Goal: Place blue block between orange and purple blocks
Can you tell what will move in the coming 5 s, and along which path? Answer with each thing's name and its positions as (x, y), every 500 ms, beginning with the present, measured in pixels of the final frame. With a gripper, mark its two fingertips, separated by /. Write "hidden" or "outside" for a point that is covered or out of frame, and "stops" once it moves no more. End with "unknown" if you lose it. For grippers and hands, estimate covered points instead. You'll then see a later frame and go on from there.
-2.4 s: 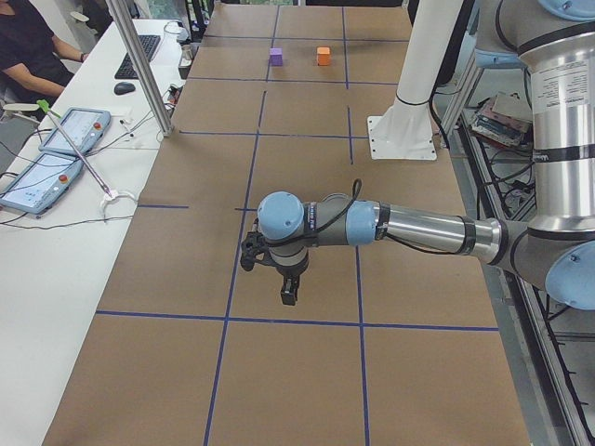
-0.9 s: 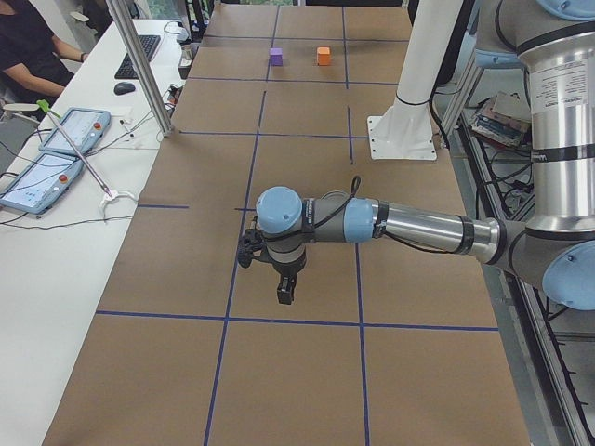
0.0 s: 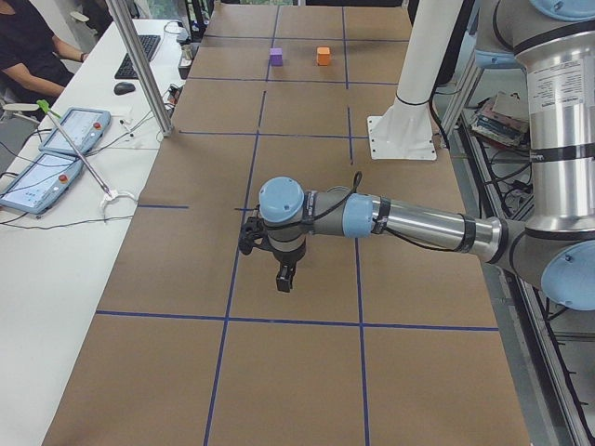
light blue block: hidden hidden hidden (291, 244) (292, 245) (293, 245) (293, 245) (293, 245) (291, 216) (289, 184) (287, 153)
robot's left gripper: (289, 285)/(297, 254) (292, 259)/(295, 232) (285, 248)/(286, 225) (287, 247)/(287, 226) (285, 251)/(286, 230) (285, 249)/(286, 228) (288, 254)/(290, 232) (295, 256)/(301, 235) (292, 252)/(299, 235) (277, 219)/(282, 207) (291, 160)/(294, 149)

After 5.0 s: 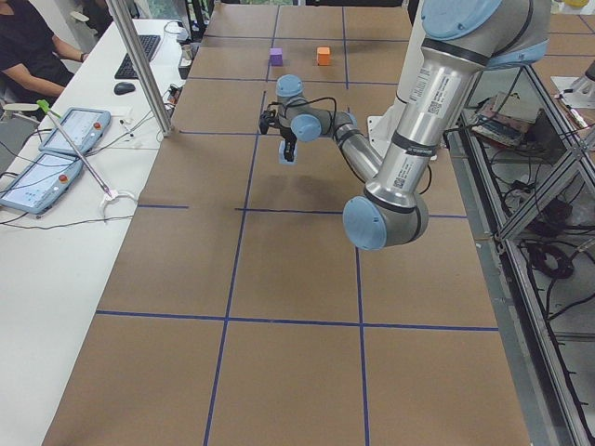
light blue block: (287, 153) (290, 144) (292, 136) (294, 129) (294, 131) (294, 131) hidden hidden hidden hidden hidden
robot's left gripper: (290, 163)/(292, 152) (300, 139)/(301, 130) (298, 135)/(300, 127) (297, 135)/(299, 126) (296, 137)/(298, 127) (290, 128)/(293, 114) (279, 133)/(282, 116) (276, 157)/(282, 139) (284, 181)/(290, 161) (289, 188)/(294, 168) (289, 187)/(294, 167)
robot's right gripper: (319, 8)/(315, 1) (319, 8)/(315, 1) (319, 8)/(315, 1) (319, 9)/(315, 2) (319, 9)/(315, 2) (316, 13)/(313, 7) (304, 32)/(303, 26) (299, 63)/(300, 57) (298, 98)/(301, 88) (293, 121)/(297, 108) (292, 127)/(295, 113)

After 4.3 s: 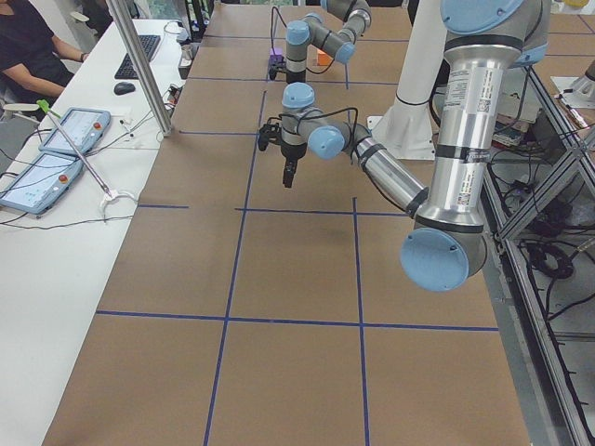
light blue block: hidden hidden hidden hidden hidden hidden hidden (285, 66) (292, 53) (297, 49) (298, 53)
robot's right gripper: (295, 113)/(298, 101) (292, 125)/(296, 111) (293, 130)/(295, 117) (293, 136)/(294, 122) (294, 139)/(295, 126) (293, 133)/(294, 124) (285, 101)/(287, 94) (283, 66)/(285, 60) (296, 54)/(296, 48) (299, 55)/(300, 49) (302, 61)/(303, 55)

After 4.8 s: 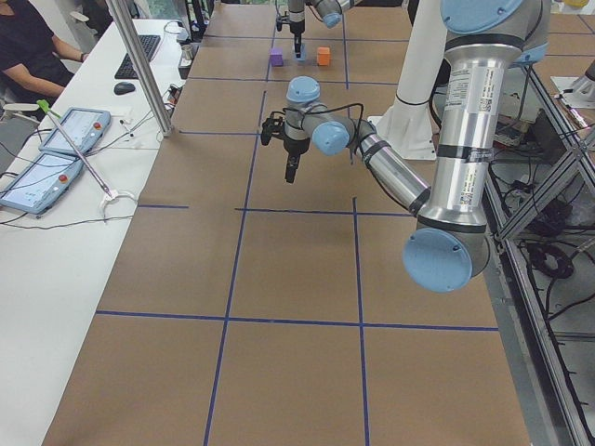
robot's left gripper: (290, 182)/(295, 162) (290, 182)/(295, 162) (290, 182)/(295, 162) (290, 182)/(295, 161) (290, 181)/(295, 161) (290, 181)/(295, 161) (288, 192)/(295, 172) (273, 227)/(286, 205) (261, 277)/(277, 250) (272, 307)/(283, 276) (285, 305)/(290, 272)
robot's right gripper: (301, 59)/(302, 53) (303, 62)/(303, 56) (302, 63)/(302, 57) (301, 63)/(301, 57) (300, 63)/(300, 54) (300, 60)/(300, 50) (300, 39)/(300, 30) (307, 15)/(305, 7) (312, 2)/outside stops

